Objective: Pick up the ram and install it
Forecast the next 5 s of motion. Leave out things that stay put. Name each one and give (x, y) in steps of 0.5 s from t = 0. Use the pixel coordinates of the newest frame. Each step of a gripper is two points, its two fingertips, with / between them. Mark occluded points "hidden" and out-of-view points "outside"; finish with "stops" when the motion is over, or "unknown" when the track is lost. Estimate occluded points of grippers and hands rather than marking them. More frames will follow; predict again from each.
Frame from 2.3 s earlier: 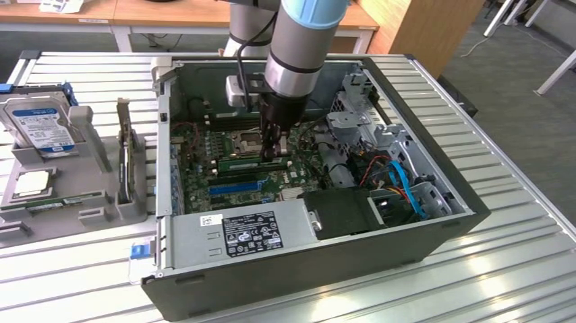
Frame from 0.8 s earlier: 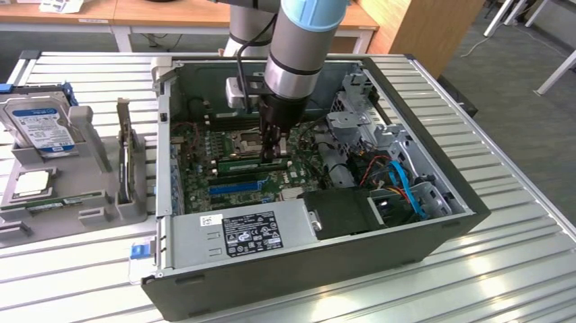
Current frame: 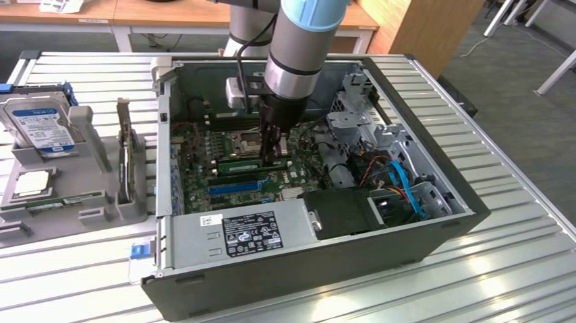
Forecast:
black robot gripper: (267, 166)/(266, 158) (267, 167)/(266, 157) (267, 166)/(266, 156) (268, 164)/(266, 154) (268, 162)/(266, 151) (269, 159)/(267, 148) (269, 155)/(267, 145) (270, 151)/(268, 141) (271, 148)/(268, 137) (272, 141)/(269, 131) (273, 133)/(271, 123)

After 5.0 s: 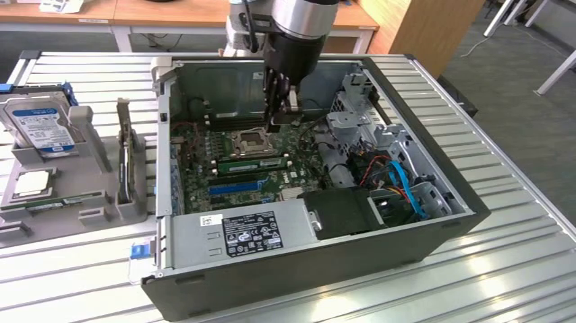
black robot gripper: (273, 133)/(271, 123) (273, 131)/(271, 121) (274, 130)/(272, 120) (275, 128)/(272, 118) (276, 127)/(273, 117) (276, 125)/(274, 115) stops

